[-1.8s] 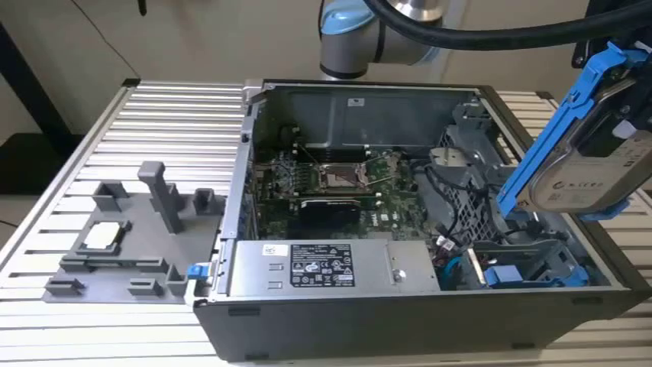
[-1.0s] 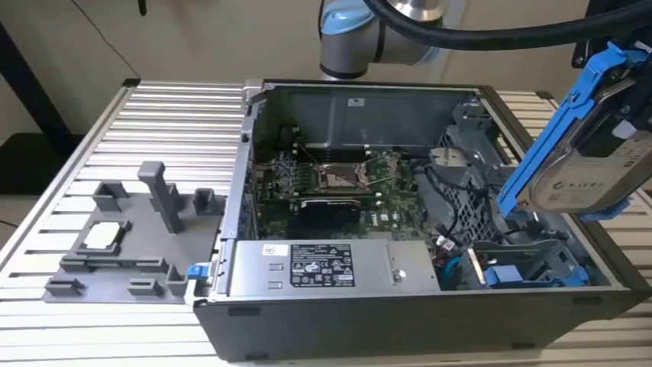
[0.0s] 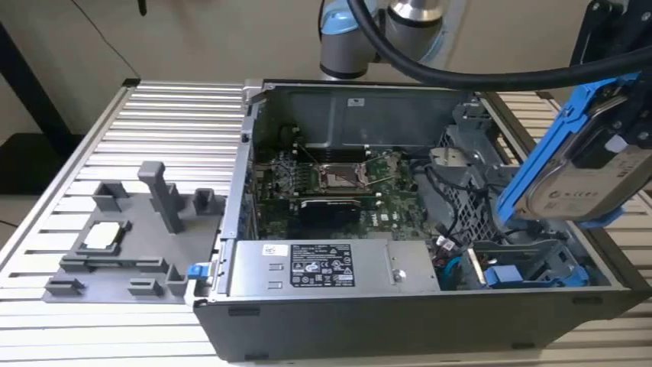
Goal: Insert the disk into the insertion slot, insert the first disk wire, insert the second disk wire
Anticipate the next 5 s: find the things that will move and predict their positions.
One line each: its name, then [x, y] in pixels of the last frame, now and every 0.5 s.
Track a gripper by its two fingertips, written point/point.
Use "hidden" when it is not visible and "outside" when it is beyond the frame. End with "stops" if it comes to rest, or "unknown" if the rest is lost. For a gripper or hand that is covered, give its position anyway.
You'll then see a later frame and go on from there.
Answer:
hard disk in blue caddy: [606, 154] [604, 158] [601, 162] [598, 166] [596, 170] [593, 173] [590, 177] [587, 181] [584, 185] [581, 189] [578, 194]
gripper: [570, 144]/[586, 163] [568, 149]/[584, 167] [565, 153]/[582, 171] [563, 156]/[579, 175] [561, 160]/[577, 178] [560, 163]/[575, 181] [557, 166]/[572, 185] [554, 171]/[569, 189] [551, 176]/[565, 195] [549, 181]/[563, 199] [546, 186]/[560, 204]

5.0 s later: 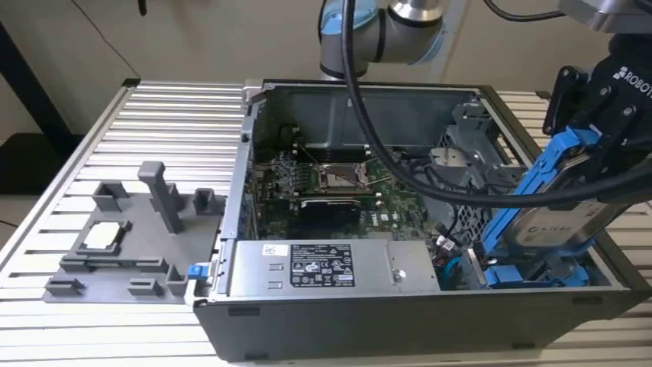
hard disk in blue caddy: [578, 194] [574, 199] [571, 203] [568, 206] [566, 210] [564, 213] [560, 219] [555, 224] [552, 228] [549, 232] [546, 235]
gripper: [546, 186]/[560, 204] [543, 191]/[556, 210] [540, 196]/[553, 214] [537, 199]/[550, 217] [535, 202]/[548, 220] [532, 206]/[545, 224] [528, 211]/[540, 229] [524, 217]/[536, 235] [520, 222]/[531, 240] [516, 227]/[527, 245] [513, 230]/[524, 248]

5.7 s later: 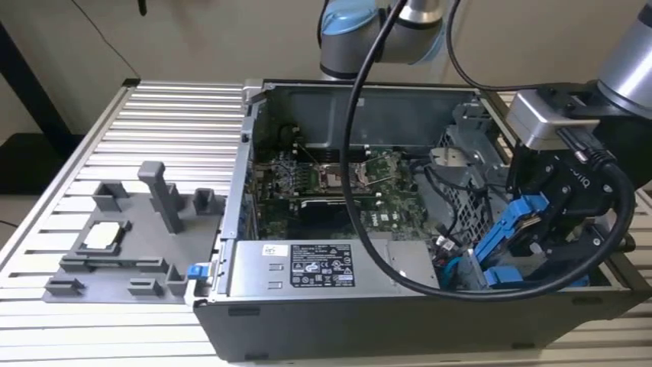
hard disk in blue caddy: [541, 241] [537, 246] [536, 247] [534, 249] [529, 254] [516, 269] stops
gripper: [511, 233]/[522, 251] [510, 231]/[523, 252] [513, 224]/[529, 249] [517, 219]/[533, 244] [527, 206]/[545, 231] [537, 194]/[556, 218] [545, 192]/[564, 216] [554, 191]/[574, 216] [554, 193]/[573, 217] [554, 193]/[573, 217] [550, 187]/[568, 211]

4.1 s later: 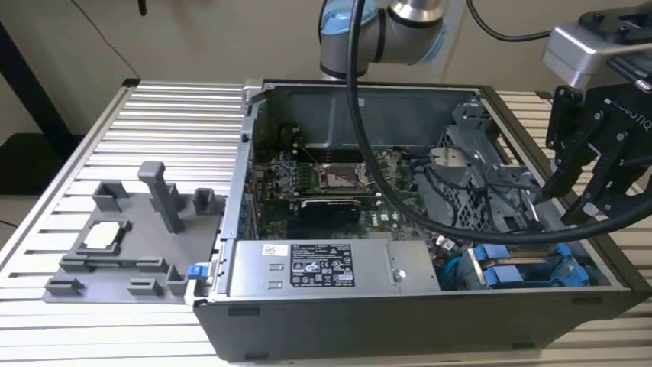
gripper: [554, 193]/[573, 217] [553, 193]/[573, 217] [549, 186]/[567, 210] [549, 185]/[566, 210] [548, 186]/[566, 210] [548, 185]/[566, 209] [547, 185]/[564, 209] [541, 187]/[558, 210] stops

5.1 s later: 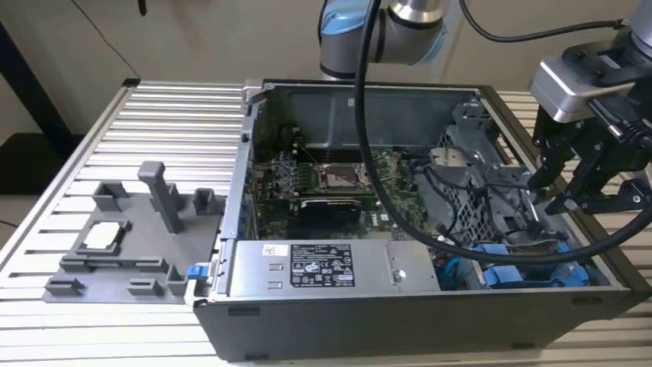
gripper: [538, 184]/[555, 207] [539, 184]/[555, 207] [541, 188]/[552, 204] [541, 189]/[552, 203] [544, 192]/[549, 199] [544, 192]/[549, 199] [545, 194]/[550, 201] [550, 200]/[555, 206] [550, 203]/[556, 209] [547, 205]/[552, 211] [544, 208]/[549, 215]

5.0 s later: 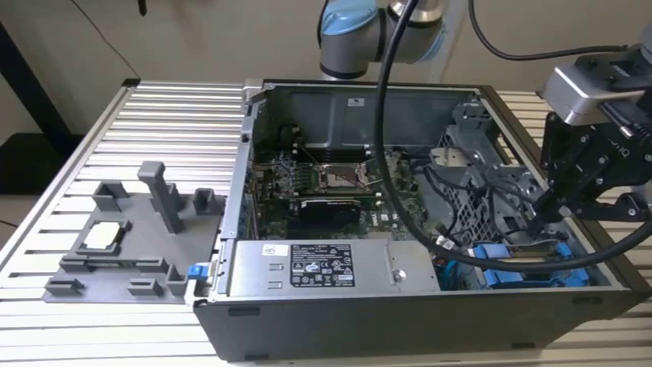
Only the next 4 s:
gripper: [544, 208]/[549, 215] [544, 210]/[548, 217] [541, 210]/[545, 217] [540, 215]/[544, 222] [539, 219]/[543, 225] [538, 223]/[542, 230] [540, 230]/[544, 236] stops

